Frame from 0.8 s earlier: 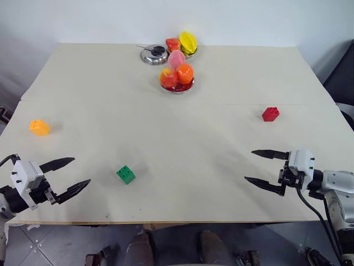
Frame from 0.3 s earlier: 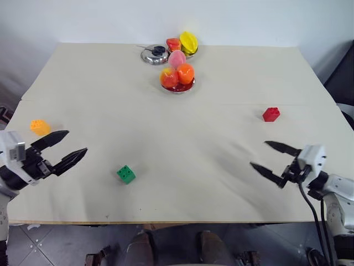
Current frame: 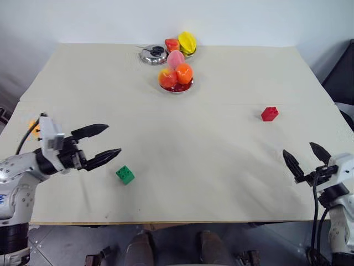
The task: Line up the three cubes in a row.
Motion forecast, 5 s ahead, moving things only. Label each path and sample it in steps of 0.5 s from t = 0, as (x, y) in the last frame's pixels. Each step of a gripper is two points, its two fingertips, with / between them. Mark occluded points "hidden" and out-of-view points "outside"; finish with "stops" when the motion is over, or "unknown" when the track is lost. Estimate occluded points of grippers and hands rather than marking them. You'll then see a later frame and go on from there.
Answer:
red cube: (269, 114) (268, 113) (264, 111) (248, 106) (232, 123) (217, 144) (216, 148) (219, 149) (220, 149) (223, 150) (226, 151)
green cube: (125, 175) (123, 176) (120, 178) (118, 179) (118, 179) (118, 179) (119, 178) (123, 176) (123, 176) (127, 173) (172, 158)
orange cube: (38, 128) (35, 129) (30, 133) (26, 135) (26, 135) (27, 134) (29, 133) (35, 130) (35, 130) (40, 127) (45, 124)
left gripper: (109, 126)/(122, 149) (125, 128)/(136, 151) (126, 127)/(138, 149) (125, 129)/(137, 150) (122, 132)/(134, 153) (119, 135)/(130, 155) (44, 157)/(67, 163) (17, 171)/(46, 172) (87, 167)/(102, 186) (121, 168)/(130, 180) (170, 152)/(175, 163)
right gripper: (309, 142)/(283, 150) (289, 110)/(266, 115) (271, 107)/(255, 113) (250, 103)/(241, 109) (230, 117)/(227, 130) (210, 136)/(213, 157) (219, 126)/(220, 153) (218, 127)/(217, 155) (230, 140)/(231, 169) (240, 147)/(239, 177) (255, 150)/(248, 179)

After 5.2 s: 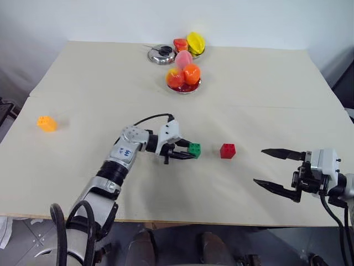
orange cube: (47, 123) (49, 122) (47, 123) (46, 124) (44, 124) (49, 122) (57, 120) (85, 117) (148, 146) (157, 148) (158, 147)
left gripper: (193, 144)/(196, 156) (195, 141)/(197, 152) (189, 135)/(190, 157) (111, 150)/(123, 162) (32, 165)/(56, 167) (11, 140)/(37, 136) (38, 125)/(56, 124) (81, 110)/(93, 116) (150, 139)/(153, 152) (162, 141)/(162, 154) (165, 141)/(164, 154)
right gripper: (261, 151)/(253, 179) (263, 152)/(254, 181) (266, 155)/(258, 182) (246, 147)/(239, 176) (225, 139)/(221, 169) (217, 138)/(213, 167) (220, 137)/(214, 166) (229, 135)/(222, 164) (256, 142)/(247, 170) (263, 148)/(252, 176) (262, 148)/(251, 176)

